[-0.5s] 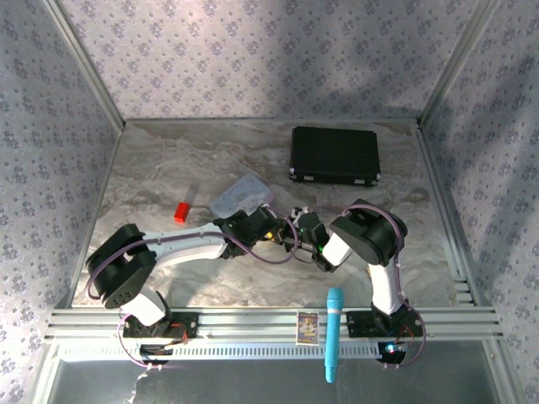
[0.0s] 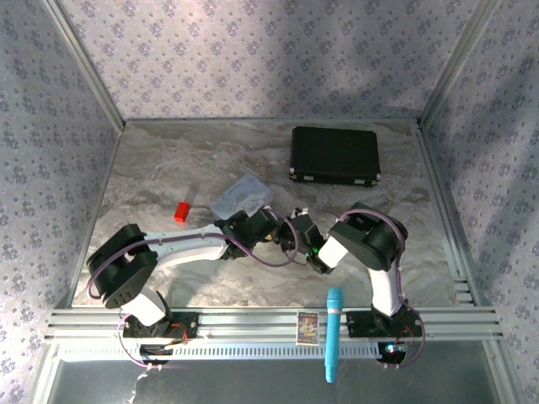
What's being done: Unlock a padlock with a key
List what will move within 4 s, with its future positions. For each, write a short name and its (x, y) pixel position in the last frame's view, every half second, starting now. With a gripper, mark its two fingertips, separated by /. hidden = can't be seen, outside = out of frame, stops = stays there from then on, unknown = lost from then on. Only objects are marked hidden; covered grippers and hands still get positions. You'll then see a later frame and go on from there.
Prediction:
brass padlock with key: (269, 237) (275, 242) (282, 247) (284, 248) stops
clear plastic box: (243, 201) (239, 197) (235, 194) stops
robot's left gripper: (232, 213)/(239, 221) (223, 207)/(234, 220) (205, 195)/(223, 212) (198, 190)/(221, 206) (154, 195)/(188, 192) (120, 225)/(149, 214) (124, 208)/(153, 198) (138, 204)/(167, 196) (139, 200)/(167, 192)
robot's right gripper: (265, 219)/(265, 219) (272, 230)/(272, 231) (281, 243)/(281, 243) (283, 247)/(294, 247) (294, 204)/(324, 201) (364, 192)/(395, 196) (377, 192)/(405, 198) (367, 190)/(397, 193) (367, 190)/(396, 193)

